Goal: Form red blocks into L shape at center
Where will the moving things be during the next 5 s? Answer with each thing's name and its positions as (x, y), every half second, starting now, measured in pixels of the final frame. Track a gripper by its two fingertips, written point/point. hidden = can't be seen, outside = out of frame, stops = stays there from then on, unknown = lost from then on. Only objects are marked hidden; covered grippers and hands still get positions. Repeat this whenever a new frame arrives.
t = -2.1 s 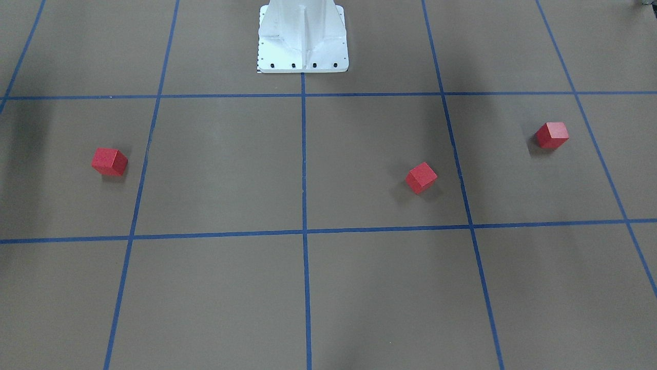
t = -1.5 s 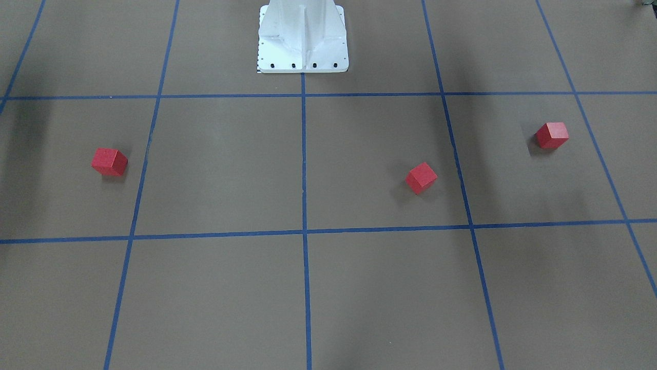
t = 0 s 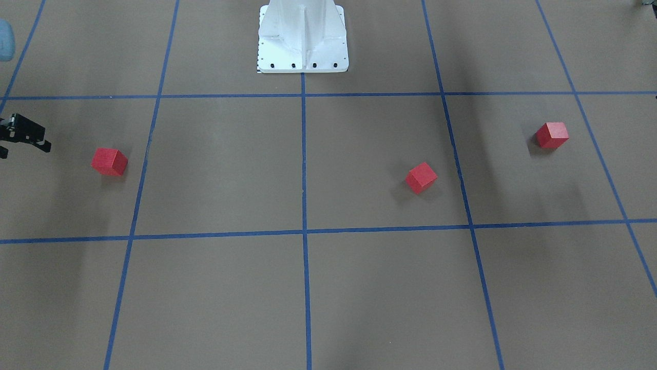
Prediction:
red block: (110, 161) (110, 161) (110, 161) (110, 161) (143, 156) (191, 150) (236, 155) (280, 164) (299, 167) stops
robot's right gripper: (47, 151)/(7, 158) (110, 150)/(74, 152) (122, 156)/(87, 156) (124, 160)/(91, 160) (125, 162)/(104, 162) (189, 149)/(168, 150) (278, 148)/(257, 149) (309, 164)/(288, 165) (311, 165)/(291, 165) stops

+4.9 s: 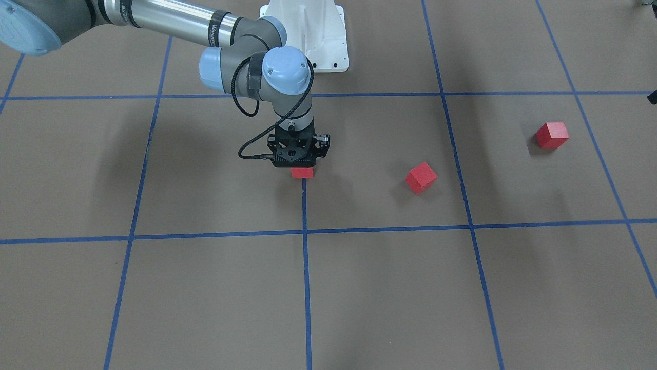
robot's left gripper: outside/(651, 101) outside/(650, 102) (647, 114)/(622, 115) (560, 135)/(535, 140) (486, 141)/(460, 150) (457, 145)/(431, 156) (441, 149)/(414, 160) (432, 159)/(405, 172) (429, 167)/(402, 181) (430, 173)/(405, 186) (432, 176)/(407, 188)
robot's right gripper: (314, 165)/(294, 165) (320, 163)/(291, 164) (321, 157)/(286, 161) (279, 154)/(241, 157) (233, 163)/(195, 164) (223, 164)/(185, 163) stops

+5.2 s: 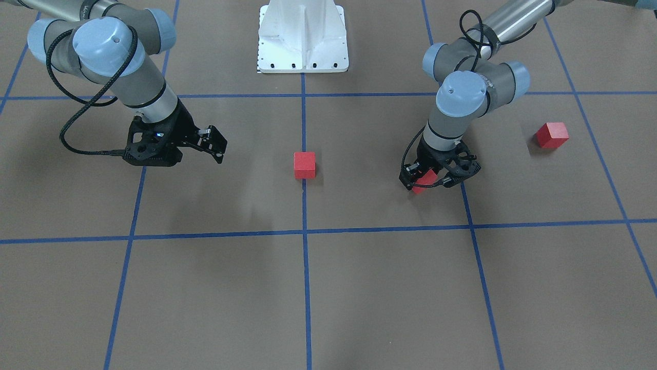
red block: (422, 179) (392, 187) (363, 196) (335, 200) (314, 191) (310, 189) (307, 186) stops
robot's left gripper: (431, 177)/(408, 189) (422, 181)/(406, 189) (381, 198)/(361, 203) (343, 213)/(321, 215) (323, 202)/(301, 202) (317, 195)/(296, 195) (316, 193)/(295, 193) stops

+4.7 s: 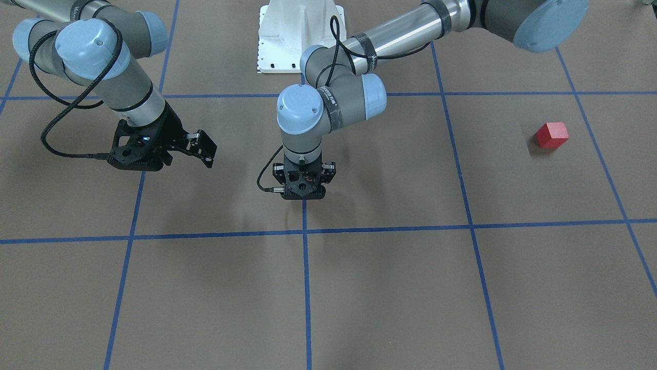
robot's left gripper: (315, 189)/(295, 189) (315, 189)/(295, 189) (314, 188)/(294, 188) (314, 188)/(294, 188) (314, 188)/(294, 188) (314, 188)/(294, 188) (319, 186)/(286, 186) (331, 169)/(294, 168) (418, 138)/(381, 137) (524, 130)/(487, 126) (587, 138)/(553, 133)

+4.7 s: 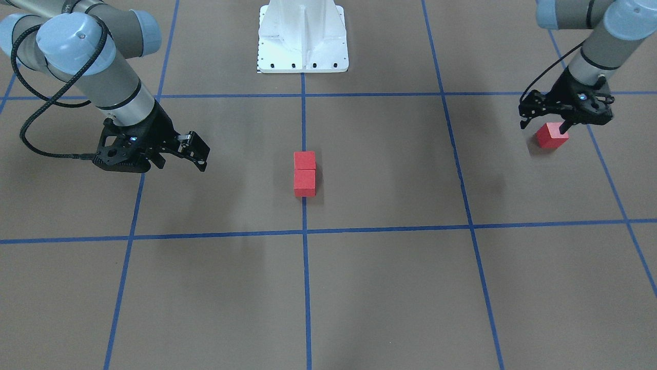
red block: (551, 135) (551, 135) (551, 135) (551, 135) (551, 135) (551, 135) (550, 135) (549, 135) (533, 137) (494, 143) (436, 152)
robot's left gripper: (556, 132)/(520, 127) (591, 139)/(557, 134) (590, 141)/(558, 140) (586, 142)/(553, 142) (574, 141)/(543, 141) (570, 142)/(544, 141) (567, 142)/(541, 141) (558, 141)/(539, 140) (540, 139)/(523, 141) (503, 145)/(491, 154) (434, 149)/(428, 163)

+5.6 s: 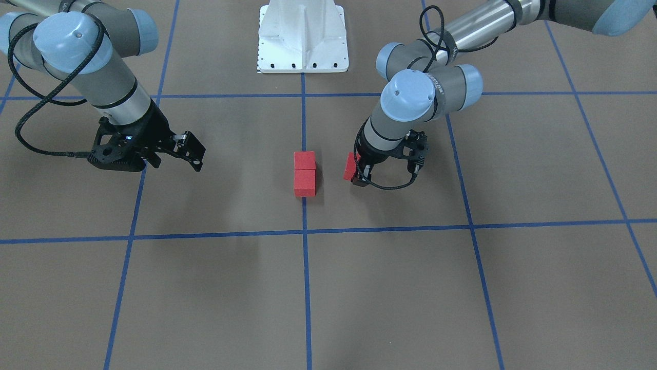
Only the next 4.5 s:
red block: (356, 169) (343, 176) (336, 179) (333, 181) (331, 182) (329, 183) stops
robot's left gripper: (360, 164)/(356, 182) (344, 172)/(341, 190) (335, 176)/(333, 195) (334, 177)/(333, 196) (332, 177)/(332, 196) (331, 177)/(330, 196) stops

